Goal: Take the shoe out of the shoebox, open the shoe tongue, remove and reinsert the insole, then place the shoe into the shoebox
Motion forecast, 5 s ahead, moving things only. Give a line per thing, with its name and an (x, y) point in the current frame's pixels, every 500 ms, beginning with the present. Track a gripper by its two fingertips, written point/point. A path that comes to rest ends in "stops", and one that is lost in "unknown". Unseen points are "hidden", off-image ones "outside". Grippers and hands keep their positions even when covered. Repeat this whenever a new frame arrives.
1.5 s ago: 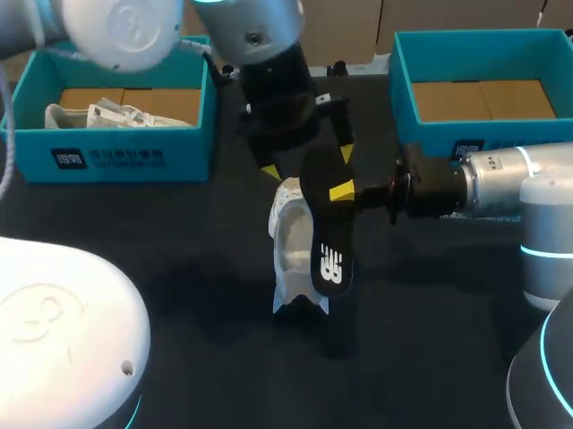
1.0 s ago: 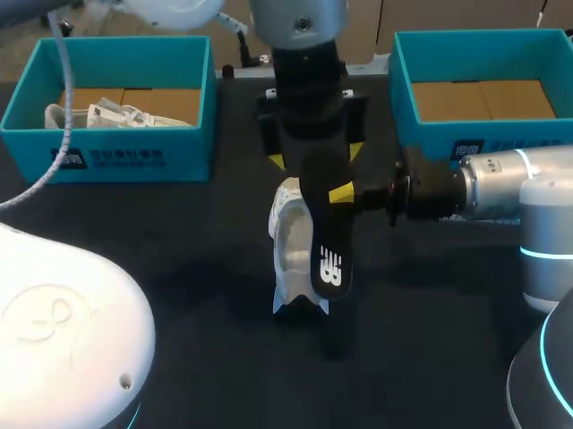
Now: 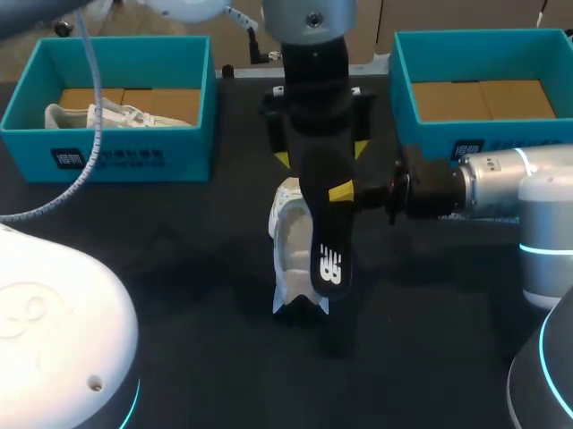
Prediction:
black insole: (329, 219) (335, 217) (341, 214) (345, 214) (344, 215) (343, 217) (343, 218) (340, 216) (335, 218) (329, 221) (323, 223)
robot's left gripper: (351, 153)/(291, 163) (357, 150)/(298, 162) (340, 150)/(283, 168) (321, 151)/(269, 175) (304, 157)/(262, 189) (295, 163)/(264, 199) (287, 175)/(262, 211) (288, 163)/(267, 202) (281, 171)/(269, 206) (277, 176)/(271, 210) (280, 179)/(277, 214)
robot's right gripper: (329, 198)/(329, 200) (333, 197)/(333, 198) (343, 193)/(343, 195) (345, 191)/(345, 193) (346, 194)/(346, 195) (344, 194)/(344, 196) (344, 197)/(344, 198) (342, 192)/(342, 193) (342, 196)/(341, 198) (339, 196)/(338, 198) (322, 202)/(322, 203)

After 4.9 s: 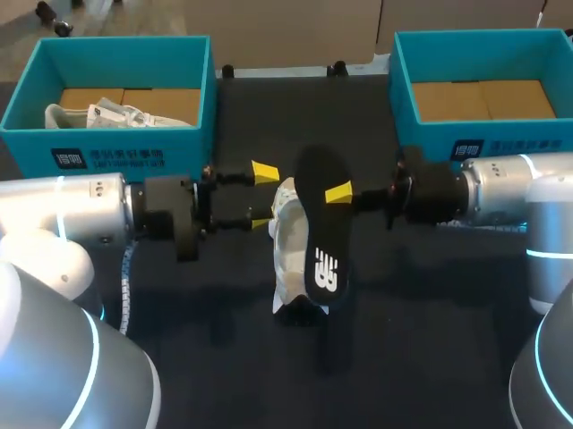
black insole: (325, 223) (316, 226) (307, 229) (303, 231) (301, 233) (300, 233) (299, 240) (295, 240) (295, 240) (282, 242) (272, 244)
robot's left gripper: (278, 177)/(274, 212) (292, 174)/(290, 210) (304, 178)/(303, 210) (307, 187)/(306, 202) (309, 193)/(309, 196) (310, 193)/(310, 196) (309, 200)/(309, 203) (308, 203)/(308, 206) (307, 202)/(307, 206) (308, 211)/(308, 215) (296, 218)/(296, 222)
robot's right gripper: (326, 200)/(326, 201) (312, 206)/(312, 207) (308, 206)/(308, 207) (301, 207)/(301, 209) (301, 208)/(301, 209) (307, 206)/(307, 219) (334, 199)/(340, 226) (354, 204)/(364, 216) (356, 206)/(368, 217) (360, 226)/(371, 215) (368, 231)/(374, 209)

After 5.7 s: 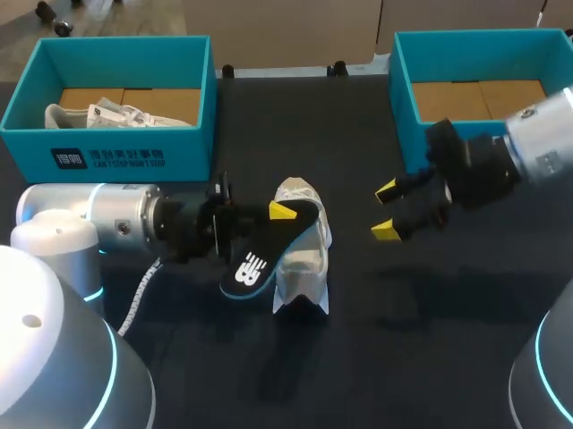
black insole: (269, 244) (269, 244) (263, 244) (254, 247) (253, 257) (257, 261) (256, 262) (255, 263) (252, 268) (249, 274) (250, 273)
robot's left gripper: (296, 218)/(296, 222) (296, 218)/(296, 221) (296, 217)/(296, 221) (283, 225)/(283, 229) (282, 237)/(282, 240) (285, 239)/(285, 243) (285, 239)/(285, 243) (285, 240)/(285, 244) (279, 248)/(279, 251) (276, 254)/(276, 258) (273, 253)/(273, 257)
robot's right gripper: (375, 235)/(379, 202) (374, 241)/(378, 203) (374, 240)/(380, 199) (369, 250)/(373, 204) (366, 249)/(368, 204) (368, 251)/(369, 204) (359, 264)/(359, 217) (349, 264)/(347, 218) (351, 267)/(350, 221) (346, 269)/(345, 222) (342, 272)/(340, 225)

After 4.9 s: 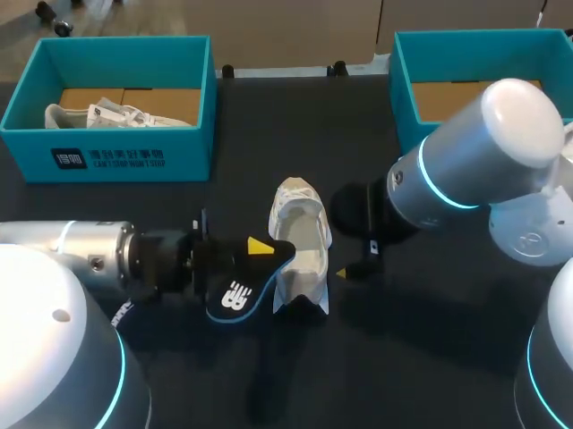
black insole: (248, 274) (256, 268) (264, 262) (271, 265) (278, 268) (285, 268) (292, 267) (297, 266) stops
robot's left gripper: (273, 253)/(273, 257) (274, 247)/(274, 251) (286, 243)/(286, 246) (294, 251)/(294, 255) (296, 253)/(296, 256) (301, 250)/(301, 253) (308, 255)/(308, 259) (307, 255)/(307, 258) (310, 253)/(310, 256) (311, 244)/(310, 262) (311, 240)/(309, 260)

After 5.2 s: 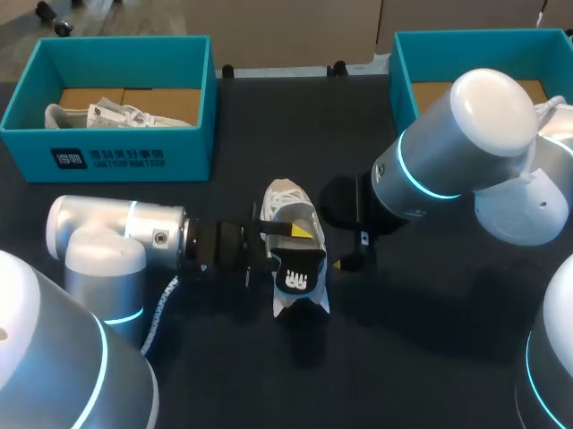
black insole: (298, 265) (298, 265) (297, 261) (297, 258) (296, 255) (296, 252) (296, 249) (296, 240) (294, 237) stops
robot's left gripper: (311, 239)/(309, 260) (305, 239)/(301, 262) (298, 250)/(294, 270) (293, 261)/(292, 264) (291, 256)/(291, 258) (293, 249)/(292, 258) (298, 244)/(294, 265) (293, 256)/(293, 258) (293, 251)/(293, 253) (294, 248)/(294, 251) (296, 251)/(295, 260)

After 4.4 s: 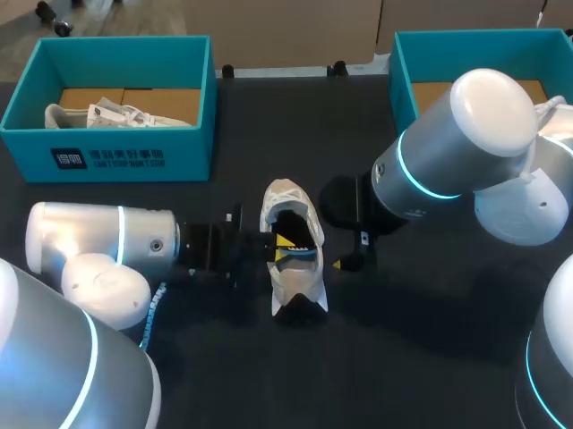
robot's left gripper: (292, 247)/(292, 249) (298, 248)/(297, 260) (292, 256)/(291, 258) (295, 250)/(295, 252) (301, 244)/(299, 257) (293, 254)/(293, 257) (296, 250)/(295, 252) (298, 240)/(294, 260) (295, 239)/(290, 262) (288, 236)/(283, 261) (285, 229)/(275, 264)

